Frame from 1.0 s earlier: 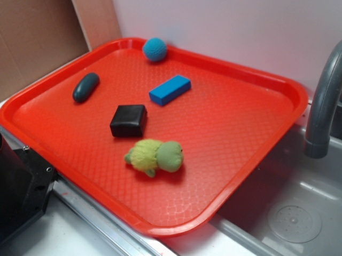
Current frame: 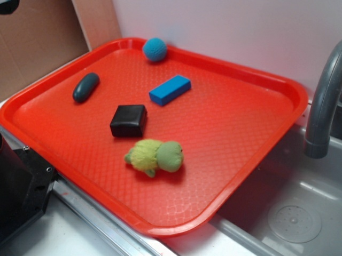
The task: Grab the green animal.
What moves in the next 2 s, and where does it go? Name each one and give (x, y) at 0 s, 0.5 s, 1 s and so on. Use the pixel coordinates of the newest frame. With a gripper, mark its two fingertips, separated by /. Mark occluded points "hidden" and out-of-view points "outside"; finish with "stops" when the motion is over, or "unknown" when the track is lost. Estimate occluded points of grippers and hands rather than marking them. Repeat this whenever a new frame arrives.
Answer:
green plush turtle: (155, 157) (155, 157) (155, 157) (160, 154) (153, 145)
black robot gripper: (9, 11)/(0, 0) (92, 77)/(83, 35) (146, 153)/(152, 111) (158, 183)/(167, 147) (154, 172)/(161, 141)

